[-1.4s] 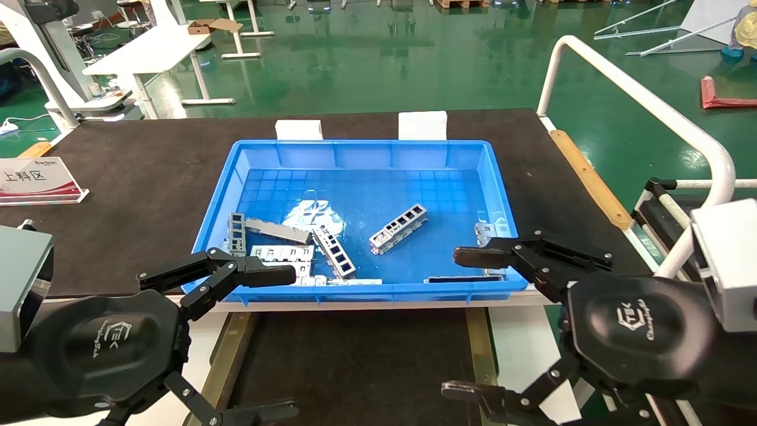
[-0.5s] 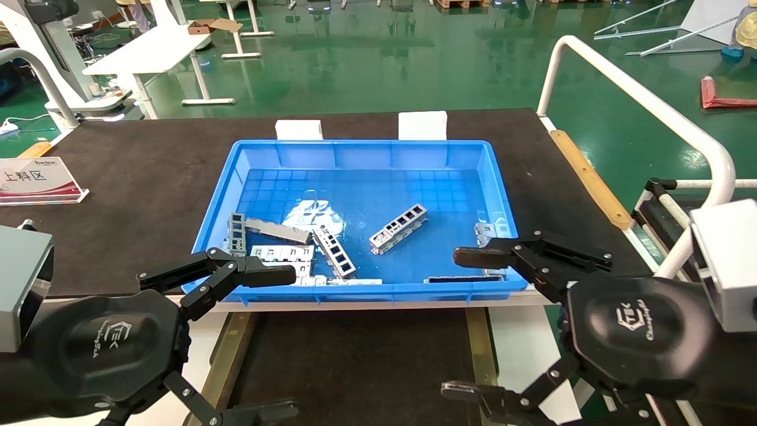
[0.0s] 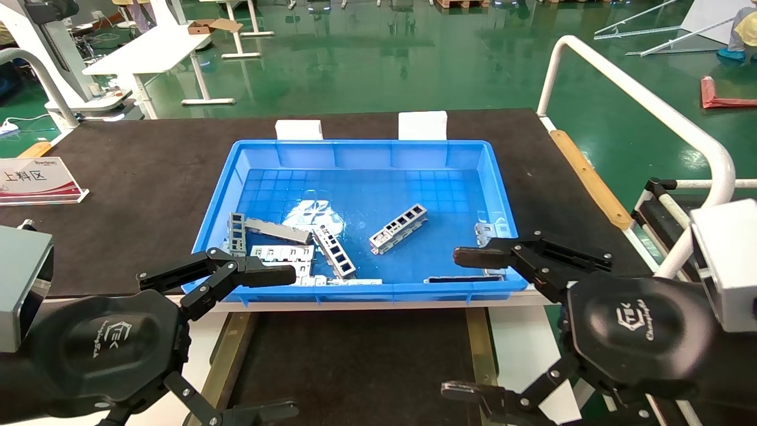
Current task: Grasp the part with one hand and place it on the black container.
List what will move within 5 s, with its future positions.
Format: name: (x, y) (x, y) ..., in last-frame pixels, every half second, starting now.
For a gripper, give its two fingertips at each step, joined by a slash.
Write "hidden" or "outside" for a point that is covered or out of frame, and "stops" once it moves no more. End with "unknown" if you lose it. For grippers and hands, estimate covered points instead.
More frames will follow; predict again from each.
robot's left gripper: (277, 399)/(279, 290) (277, 400)/(279, 290) (287, 396)/(287, 288) (317, 359)/(308, 272) (352, 303)/(335, 242) (389, 245)/(364, 203) (403, 223)/(376, 189) (401, 234)/(373, 202) (404, 246)/(376, 216) (401, 248)/(375, 222) (399, 245)/(383, 230)
robot's right gripper: (454, 391)/(454, 256) (454, 391)/(454, 256) (454, 391)/(454, 256) (454, 391)/(454, 256) (454, 391)/(454, 256) (454, 391)/(454, 256) (454, 391)/(454, 256) (454, 391)/(454, 256) (454, 391)/(454, 256) (446, 378)/(447, 263) (433, 349)/(435, 283)

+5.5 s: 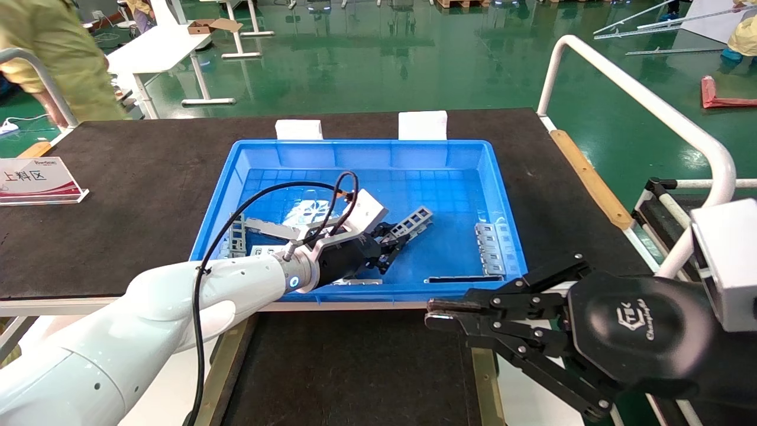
slotted metal part: (403, 231) (426, 209) (431, 250) (417, 375) (396, 394) (380, 379) (371, 368) (368, 364) (368, 360) (377, 363) (377, 363)
robot's left gripper: (402, 239)/(395, 231) (418, 225)/(412, 217) (418, 263)/(414, 253) (405, 384)/(400, 371) (388, 415)/(382, 404) (376, 396)/(369, 389) (371, 371)/(363, 368) (368, 365)/(360, 364) (370, 367)/(362, 367) (377, 369)/(366, 368) (393, 393)/(370, 382)
robot's right gripper: (428, 323)/(429, 304) (428, 317)/(428, 310) (428, 317)/(428, 310) (428, 317)/(428, 310) (428, 317)/(428, 310) (428, 317)/(428, 310) (428, 317)/(428, 310) (428, 317)/(428, 310) (428, 317)/(428, 310) (428, 321)/(428, 306) (431, 344)/(433, 287)

